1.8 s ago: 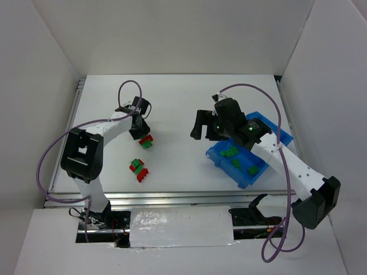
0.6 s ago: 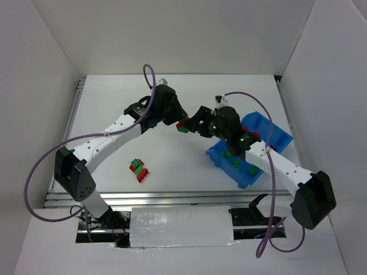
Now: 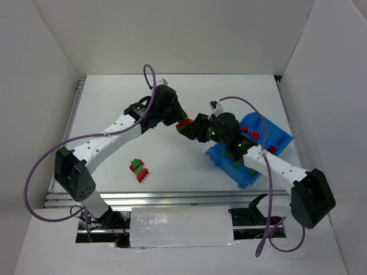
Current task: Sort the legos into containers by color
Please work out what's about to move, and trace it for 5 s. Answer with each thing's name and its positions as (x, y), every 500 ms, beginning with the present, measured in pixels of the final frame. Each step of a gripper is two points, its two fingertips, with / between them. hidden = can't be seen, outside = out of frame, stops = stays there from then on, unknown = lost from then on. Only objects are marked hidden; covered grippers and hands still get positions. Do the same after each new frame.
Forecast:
long red lego brick: (184, 124) (184, 122) (188, 119) (192, 122) (190, 126) (188, 126) (187, 127) (184, 124) (176, 115) (174, 111) (184, 118)
long green lego brick: (184, 129) (185, 126) (189, 124) (194, 126) (192, 131) (190, 131) (190, 133) (194, 135) hidden hidden (245, 171)
robot's left gripper: (179, 119)/(186, 115) (179, 117)/(187, 113) (164, 99)/(181, 94) (183, 112)/(184, 121) (193, 123)/(191, 132) (192, 127)/(192, 133) (192, 127)/(192, 131) (189, 125)/(189, 128) (178, 106)/(182, 109) (175, 108)/(181, 110) (188, 116)/(191, 119)
robot's right gripper: (180, 130)/(188, 132) (181, 129)/(186, 129) (188, 125)/(192, 124) (194, 132)/(194, 129) (192, 133)/(192, 130) (189, 135)/(190, 132) (190, 136)/(190, 133) (194, 139)/(195, 135) (211, 128)/(216, 128) (236, 137)/(250, 145) (214, 127)/(227, 130)

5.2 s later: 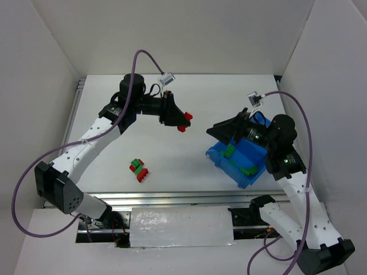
small green lego brick: hidden hidden hidden (186, 129) (188, 130) (182, 123) (171, 116) (196, 121) (233, 155) (242, 163) hidden
long red lego brick: (185, 122) (187, 129) (186, 131) (190, 133) (193, 135) (204, 133) (249, 132) (259, 140) (256, 139) stops
robot's left gripper: (188, 120)/(190, 123) (193, 128)/(193, 132) (193, 130)/(192, 134) (190, 129)/(191, 140) (189, 130)/(189, 136) (183, 125)/(185, 129) (168, 116)/(173, 119) (193, 122)/(197, 125) (239, 144)/(245, 148) (210, 134)/(227, 141) (107, 151)/(126, 140)
robot's right gripper: (207, 128)/(214, 124) (194, 127)/(196, 121) (190, 125)/(190, 122) (193, 127)/(194, 123) (196, 129)/(197, 125) (207, 128)/(208, 124) (258, 120)/(263, 126) (268, 122)/(279, 140) (260, 113)/(273, 130) (243, 115)/(258, 128) (170, 146)/(188, 142)

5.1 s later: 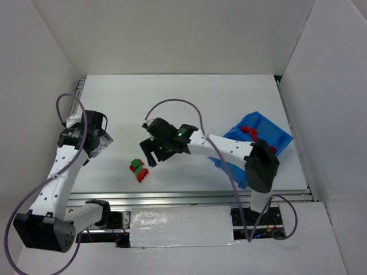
square green lego brick: (136, 163) (136, 163) hidden hidden hidden hidden (189, 116) (190, 122) (192, 119) (196, 117) (217, 117)
red lego brick: (136, 165) (136, 165) hidden hidden (139, 155) (160, 135) (184, 117) (184, 123) (185, 119) (186, 117) (185, 111)
robot's left gripper: (88, 159)/(105, 144) (75, 156)/(92, 139) (74, 153)/(93, 138) (76, 151)/(95, 137) (75, 152)/(94, 137) (112, 138)/(128, 129) (154, 111)/(166, 122) (174, 105)/(186, 121) (180, 111)/(191, 126) (186, 115)/(191, 122) (183, 110)/(189, 116)
robot's right gripper: (150, 163)/(164, 155) (132, 166)/(143, 158) (132, 162)/(140, 155) (130, 161)/(140, 154) (129, 156)/(136, 152) (161, 126)/(167, 125) (185, 115)/(188, 120) (186, 118)/(188, 124) (189, 112)/(191, 118) (190, 110)/(192, 116) (217, 111)/(219, 117)

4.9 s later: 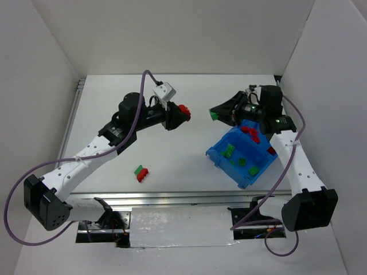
square green lego brick: (214, 115) (243, 136) (248, 164) (248, 164) (248, 164) (248, 164) hidden (248, 164) (248, 164) hidden hidden
red lego brick: (185, 112) (189, 97) (208, 91) (246, 117) hidden (265, 147) stops
red lego brick: (142, 175) (142, 175) (142, 175) (142, 175) (142, 175) (142, 175) (142, 175) (142, 175) (142, 175) (164, 166) hidden
robot's left gripper: (184, 111)/(189, 117) (187, 95)/(193, 100) (204, 91)/(210, 95) (244, 119)/(249, 123) (251, 120)/(262, 126) (195, 109)/(213, 109) (78, 143)/(93, 127) (84, 146)/(101, 132) (86, 147)/(104, 134) (123, 138)/(137, 128) (164, 142)/(175, 136)
robot's right gripper: (211, 109)/(213, 115) (241, 131)/(247, 136) (241, 142)/(254, 154) (255, 128)/(268, 142) (254, 135)/(269, 148) (242, 136)/(258, 148) (161, 166)/(178, 156) (135, 177)/(148, 164) (139, 177)/(148, 167) (156, 166)/(166, 154) (168, 158)/(179, 147)

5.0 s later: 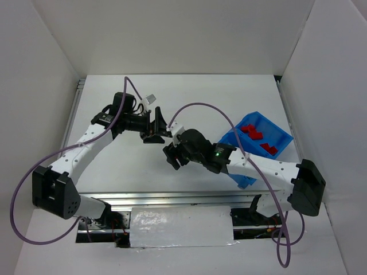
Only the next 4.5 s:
green lego brick: hidden hidden hidden (181, 128) (176, 110) (195, 108) (228, 127) (232, 129) (243, 153) (241, 168)
robot's left gripper: (164, 142)/(174, 135) (169, 144)/(179, 138) (176, 142)/(180, 140) (176, 138)/(181, 136) (172, 119)/(176, 117) (195, 112)/(201, 112) (220, 133)/(226, 135) (225, 133)/(231, 135) (232, 151)/(241, 156) (207, 126)/(225, 132)
robot's right gripper: (168, 159)/(178, 148) (174, 147)/(186, 137) (172, 144)/(183, 135) (175, 141)/(186, 132) (201, 142)/(214, 138) (253, 130)/(266, 139) (260, 119)/(275, 133) (259, 111)/(275, 127) (258, 112)/(274, 128) (250, 113)/(270, 125)

